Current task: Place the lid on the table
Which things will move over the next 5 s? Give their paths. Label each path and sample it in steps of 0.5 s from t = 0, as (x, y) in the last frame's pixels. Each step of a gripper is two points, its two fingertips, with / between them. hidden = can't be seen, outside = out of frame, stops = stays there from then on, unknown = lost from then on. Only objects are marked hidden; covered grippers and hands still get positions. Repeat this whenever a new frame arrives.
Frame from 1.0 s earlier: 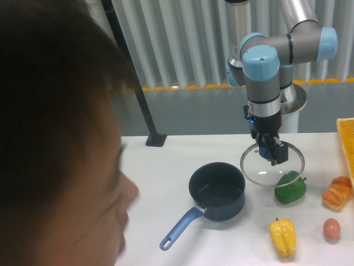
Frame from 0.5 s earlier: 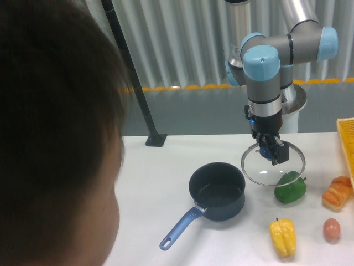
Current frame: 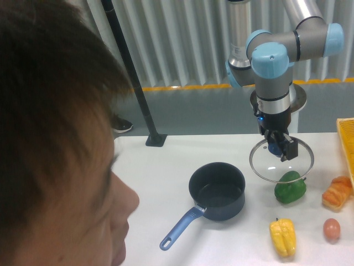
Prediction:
glass lid with blue knob: (282, 159) (282, 150) (273, 144) (261, 144) (260, 146) (260, 149) (258, 154) (257, 159) (257, 161) (258, 165) (258, 166)
gripper: (284, 160)/(277, 153) (283, 152)/(276, 145) (274, 145)/(268, 139) (260, 147)/(255, 140) (261, 147)/(257, 140) (260, 151)/(255, 144) (258, 158)/(253, 150) (257, 163)/(253, 155) (257, 165)/(253, 158) (259, 169)/(254, 162) (259, 170)/(253, 160)

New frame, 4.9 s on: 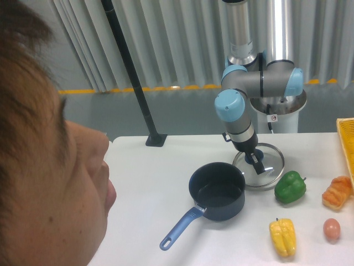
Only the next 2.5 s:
gripper: (259, 170)/(254, 161) (260, 172)/(253, 160) (262, 172)/(253, 157) (262, 168)/(251, 151) (266, 165)/(254, 148) (277, 165)/(260, 149)

